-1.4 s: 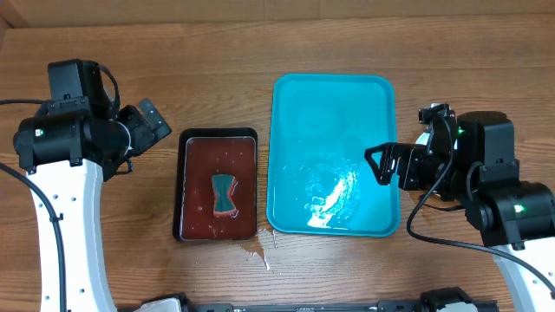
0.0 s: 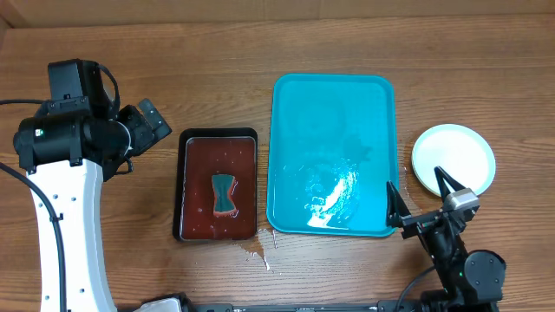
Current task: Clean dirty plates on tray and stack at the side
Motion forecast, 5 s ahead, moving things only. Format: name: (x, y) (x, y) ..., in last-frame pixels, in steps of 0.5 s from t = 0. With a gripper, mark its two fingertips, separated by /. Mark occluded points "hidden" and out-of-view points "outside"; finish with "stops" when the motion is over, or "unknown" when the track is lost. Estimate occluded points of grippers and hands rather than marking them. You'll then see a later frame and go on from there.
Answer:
robot's left gripper: (122, 157)/(161, 126) (122, 157)/(161, 126) (122, 157)/(161, 126) (115, 166)/(157, 136) (99, 116)/(155, 105) (128, 176)/(181, 174) (147, 178)/(194, 177) (154, 184)/(198, 183) stops

